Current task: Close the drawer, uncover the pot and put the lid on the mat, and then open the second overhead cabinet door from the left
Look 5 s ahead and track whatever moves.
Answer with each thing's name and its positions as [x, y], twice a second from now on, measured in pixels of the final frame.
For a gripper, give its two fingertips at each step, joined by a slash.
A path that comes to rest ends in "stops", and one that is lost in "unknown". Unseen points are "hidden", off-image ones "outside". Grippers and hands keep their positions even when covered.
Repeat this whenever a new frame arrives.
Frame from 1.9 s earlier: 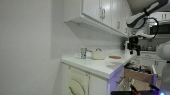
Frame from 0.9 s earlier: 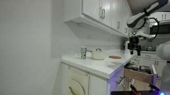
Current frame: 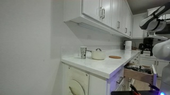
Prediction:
gripper: [150, 56]/[142, 54] [154, 57]/[145, 55] [160, 59]/[150, 57] [167, 62]/[155, 60] outside/[159, 63] outside/[163, 67] outside/[166, 69] outside/[165, 71] outside/[164, 73] outside/[166, 73] outside/[164, 73]

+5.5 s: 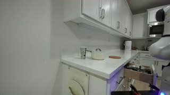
wooden drawer with white front: [139, 73] [139, 73] [139, 73] [137, 72] [135, 72] [132, 71] [129, 71] [125, 70] [122, 69] [121, 69] [121, 69]
gripper: [169, 78]/[163, 75] [163, 75]/[163, 75] [157, 73]/[157, 73] [153, 73]/[153, 73] [150, 73]/[150, 73] [145, 72]/[145, 72] [140, 71]/[140, 71] [135, 70]/[135, 70] [130, 69]/[130, 69] [128, 69]/[128, 69] [129, 69]/[128, 68]

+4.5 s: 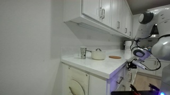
gripper: [128, 69]/[128, 69] [129, 69]/[128, 68] [132, 69]/[128, 67] [143, 71]/[135, 69] [156, 69]/[148, 68] [163, 57]/[154, 57] [158, 44]/[150, 44] [146, 44]/[139, 43] [137, 45]/[131, 44] [132, 46]/[126, 45] [125, 46]/[120, 46]

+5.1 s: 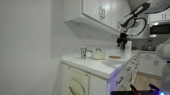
gripper: [123, 47]/[119, 47] [116, 48]/[111, 48] [110, 47]/[105, 47] [105, 46]/[101, 45] [102, 46]/[98, 46] [100, 47]/[95, 47] [99, 48]/[95, 48] [100, 49]/[95, 49] [100, 49]/[96, 49] [99, 50]/[97, 50] [99, 50]/[97, 50]

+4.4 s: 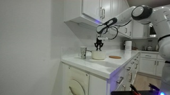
cream pot lid with metal handle: [99, 50] [99, 50] [99, 50] [99, 50] [100, 50] [100, 49] [101, 49] [103, 48] [107, 48] [110, 48] [113, 49]
gripper: [100, 50]/[97, 50] [99, 50]/[97, 50] [99, 50]/[97, 50] [99, 50]/[98, 50] [100, 49]/[98, 49] [100, 48]/[98, 48] [101, 48]/[99, 48] [103, 48]/[101, 48] [107, 47]/[105, 48] [111, 47]/[109, 48] [115, 48]/[113, 48]

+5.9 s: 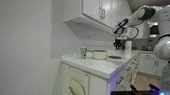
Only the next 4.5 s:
cream pot lid with metal handle: [118, 50] [117, 51] [116, 53] [116, 54] [115, 56] stops
gripper: [118, 50]/[116, 50] [118, 52]/[116, 52] [117, 53]/[116, 52] [116, 54]/[114, 54] [115, 55]/[114, 55] [115, 54]/[113, 55] [117, 53]/[112, 53] [121, 51]/[117, 51] [124, 46]/[120, 45] [126, 42]/[123, 41]

